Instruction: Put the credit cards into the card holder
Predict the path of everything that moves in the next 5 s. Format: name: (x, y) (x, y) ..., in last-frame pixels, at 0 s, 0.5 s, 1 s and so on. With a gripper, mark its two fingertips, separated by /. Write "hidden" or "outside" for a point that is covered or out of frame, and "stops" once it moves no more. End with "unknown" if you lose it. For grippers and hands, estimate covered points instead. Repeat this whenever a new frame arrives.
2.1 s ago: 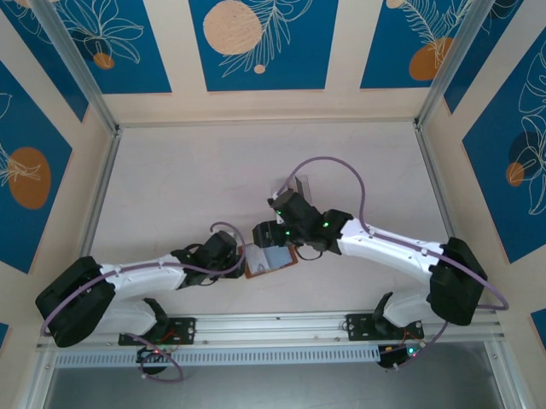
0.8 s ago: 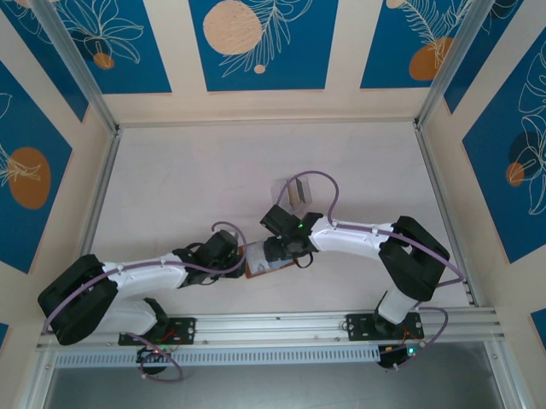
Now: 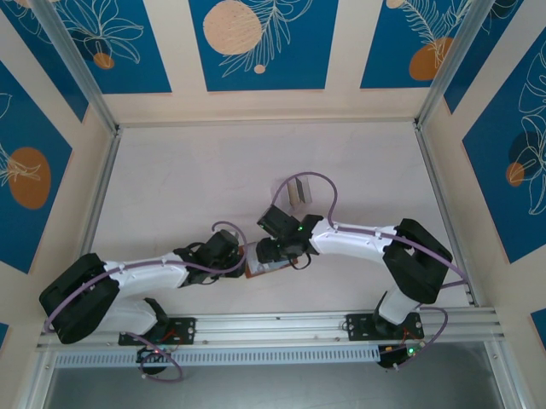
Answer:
robot's left gripper: (234, 265)/(243, 265) (233, 265)/(243, 265) (218, 271)/(232, 270) (228, 261)/(244, 260) (231, 254)/(245, 255) (238, 253)/(251, 254) stops
robot's right gripper: (264, 255)/(278, 252) (244, 254)/(261, 252) (232, 250)/(247, 251) (239, 233)/(256, 232) (293, 186)/(305, 187) (288, 173)/(297, 173) (290, 171)/(297, 171) (292, 175)/(296, 175) (294, 173)/(297, 173) stops

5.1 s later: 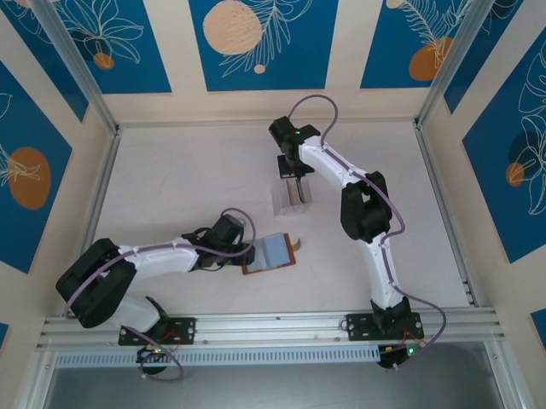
black credit card: (300, 190) (301, 187) (302, 183) (298, 187) (277, 218) (265, 239) (266, 245) stops
robot's right gripper: (296, 173)/(297, 173) (299, 171)/(300, 170) (303, 171)/(303, 171) (298, 164)/(299, 164) (270, 207)/(270, 207) (262, 222)/(263, 222) (265, 226)/(266, 226) (264, 228)/(265, 228) (262, 232)/(268, 231) (266, 241)/(272, 240) (267, 242)/(271, 241)

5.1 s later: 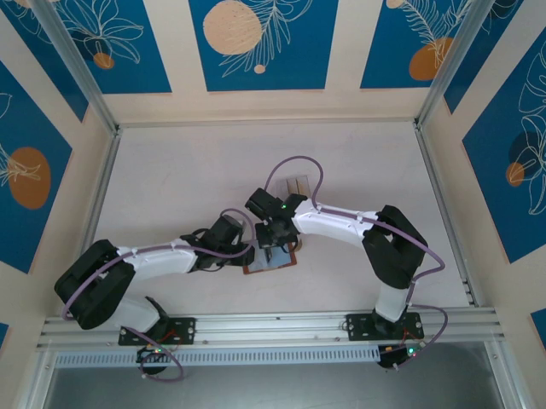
robot's right gripper: (268, 242)/(270, 242) (271, 243)/(271, 242) (277, 237)/(277, 237) (278, 236)/(278, 236) (276, 238)/(277, 238) (273, 235)/(274, 235) (275, 238)/(275, 238) stops

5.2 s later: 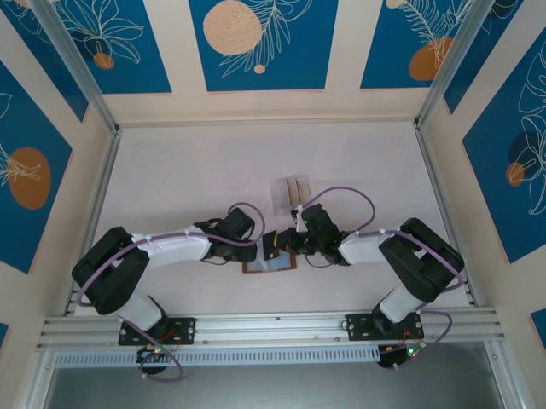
black credit card: (270, 245) (270, 247) (270, 249) (270, 253) (267, 255) (264, 255) (261, 255) (259, 255) stops
robot's left gripper: (241, 253)/(252, 254) (241, 253)/(252, 254) (241, 253)/(252, 254) (241, 253)/(252, 254) (241, 253)/(251, 254) (241, 253)/(252, 254) (237, 254)/(244, 254) stops
robot's right gripper: (275, 242)/(276, 242) (276, 245)/(277, 246) (276, 247)/(276, 247) (276, 252)/(276, 252) (276, 254)/(276, 254) (270, 253)/(270, 253) (267, 253)/(268, 253) (267, 253)/(267, 253) (262, 253)/(265, 254) (261, 255)/(270, 255) (265, 250)/(265, 250)

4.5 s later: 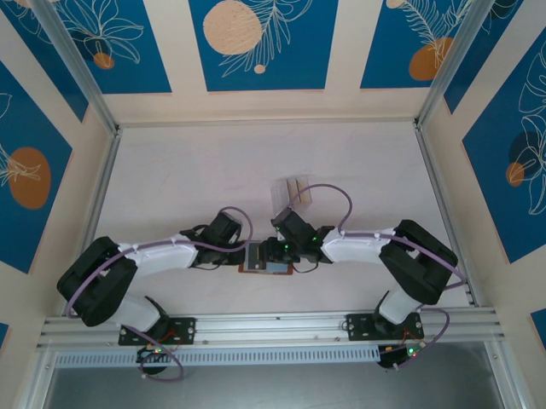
robot's right gripper: (261, 255)/(270, 255) (265, 250)/(265, 250) (269, 254)/(269, 254) (262, 252)/(263, 252) (259, 251)/(264, 250) (272, 249)/(283, 247) (275, 250)/(280, 249) (274, 247)/(276, 247) (248, 248)/(259, 246) (247, 233)/(260, 231) (275, 245)/(288, 244)

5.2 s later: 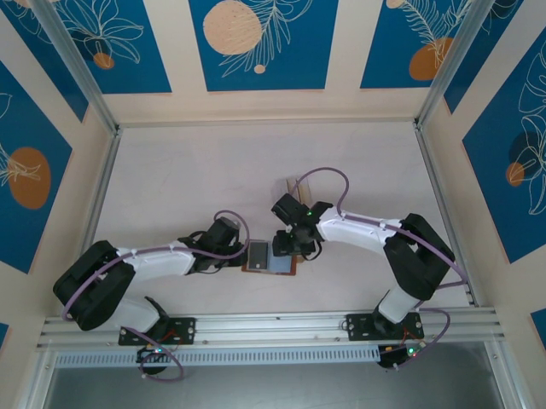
brown card holder with clear sleeves: (269, 257) (269, 257) (269, 257) (269, 257) (269, 258) (270, 260) (270, 260) (270, 260) (273, 257) (277, 254) (283, 247)
black credit card: (258, 256) (258, 256) (258, 256) (258, 256) (257, 256) (257, 257) (258, 257) (258, 257) (261, 254) (265, 251) (271, 245)
robot's left gripper: (239, 257)/(245, 257) (239, 257)/(245, 257) (239, 257)/(245, 257) (239, 257)/(245, 257) (239, 257)/(245, 257) (240, 257)/(245, 257) (239, 257)/(245, 257) (216, 263)/(229, 262) (228, 257)/(243, 258) (240, 253)/(255, 255) (246, 241)/(261, 244)
robot's right gripper: (279, 252)/(293, 251) (275, 251)/(289, 249) (278, 246)/(289, 243) (280, 247)/(288, 245) (281, 247)/(282, 246) (267, 244)/(268, 244) (248, 245)/(258, 245) (231, 231)/(242, 230) (266, 255)/(267, 255) (279, 256)/(279, 256) (285, 248)/(285, 248)

